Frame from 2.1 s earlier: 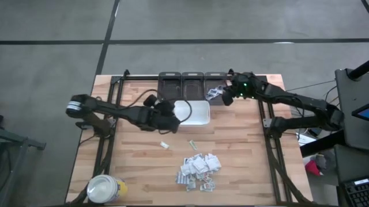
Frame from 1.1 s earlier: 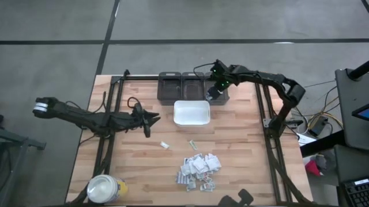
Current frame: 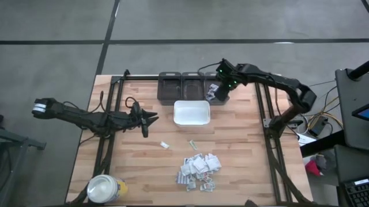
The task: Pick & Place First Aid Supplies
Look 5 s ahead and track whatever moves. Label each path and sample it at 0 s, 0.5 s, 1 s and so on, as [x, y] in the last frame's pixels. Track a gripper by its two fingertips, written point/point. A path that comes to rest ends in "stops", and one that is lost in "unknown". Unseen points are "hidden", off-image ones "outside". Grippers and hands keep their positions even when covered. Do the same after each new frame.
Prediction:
robot's left gripper: [157, 114]/[158, 117] [158, 114]/[159, 117] [166, 115]/[167, 118] [173, 117]/[174, 121] [174, 122]/[176, 126] [178, 126]/[180, 129] [181, 130]/[183, 133] [181, 140]/[183, 143] [180, 153]/[182, 157] [174, 167]/[176, 171] [175, 170]/[176, 175]
robot's right gripper: [220, 91]/[222, 89] [227, 105]/[228, 103] [239, 108]/[239, 106] [237, 108]/[238, 106] [235, 111]/[235, 109] [241, 109]/[241, 106] [248, 108]/[248, 106] [245, 110]/[245, 107] stops

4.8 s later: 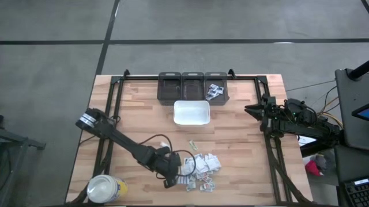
blue striped packet: [182, 178] [182, 178] [182, 178] [182, 178] [182, 178] [182, 178] [182, 179] [181, 178] [179, 175] [178, 172] [178, 169]
robot's left gripper: [175, 169]/[176, 173] [178, 172]/[178, 176] [179, 172]/[180, 176] [179, 171]/[180, 175] [179, 171]/[180, 176] [179, 171]/[180, 175] [181, 174]/[181, 174] [179, 173]/[179, 173] [172, 168]/[172, 168] [173, 165]/[173, 165] [174, 162]/[174, 162]

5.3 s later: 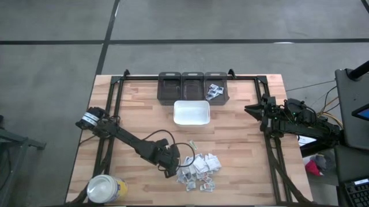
robot's left gripper: [174, 160]/[174, 160] [173, 159]/[173, 159] [173, 159]/[174, 162] [173, 161]/[174, 164] [171, 162]/[172, 164] [172, 162]/[172, 162] [171, 152]/[171, 152] [171, 146]/[171, 146] [173, 146]/[174, 147] [174, 151]/[177, 154] [175, 153]/[177, 157]

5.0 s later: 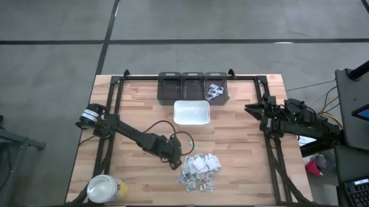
blue striped packet: hidden hidden hidden hidden [183, 120] [180, 94] hidden hidden hidden hidden [171, 90]
robot's left gripper: [175, 153]/[177, 157] [172, 155]/[174, 157] [176, 157]/[176, 157] [184, 149]/[184, 149] [187, 128]/[187, 128] [182, 99]/[182, 99] [173, 83]/[173, 83] [176, 87]/[176, 87] [175, 88]/[175, 88] [172, 91]/[173, 92] [168, 87]/[170, 90]

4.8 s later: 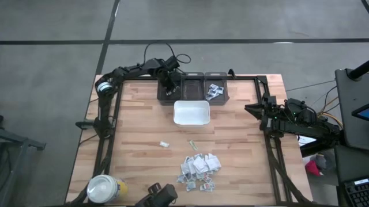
robot's left gripper: [170, 87]/[172, 90] [169, 98]/[171, 101] [180, 135]/[183, 138] [178, 167]/[181, 171] [179, 170]/[181, 173] [180, 171]/[183, 175] [178, 173]/[181, 176] [172, 167]/[175, 170] [167, 159]/[170, 163] [168, 162]/[170, 166] [168, 163]/[168, 163]

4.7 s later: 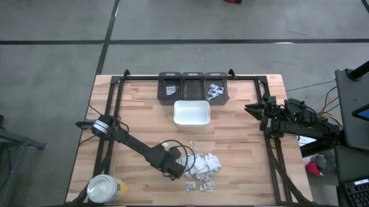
small blue and white packet: hidden hidden hidden hidden [210, 125] [213, 103] [212, 102] [212, 102] [212, 102] [212, 102] [217, 103]
robot's left gripper: [167, 162]/[169, 165] [168, 162]/[168, 162] [167, 159]/[167, 159] [191, 149]/[191, 149] [207, 116]/[207, 116] [209, 99]/[209, 99] stops
robot's right gripper: [244, 109]/[245, 107] [244, 109]/[245, 107] [244, 109]/[245, 107] [245, 113]/[244, 111] [235, 114]/[234, 111] [221, 110]/[221, 105] [213, 104]/[215, 98] [209, 104]/[211, 98] [209, 102]/[211, 97] [211, 101]/[211, 101] [214, 103]/[214, 103]

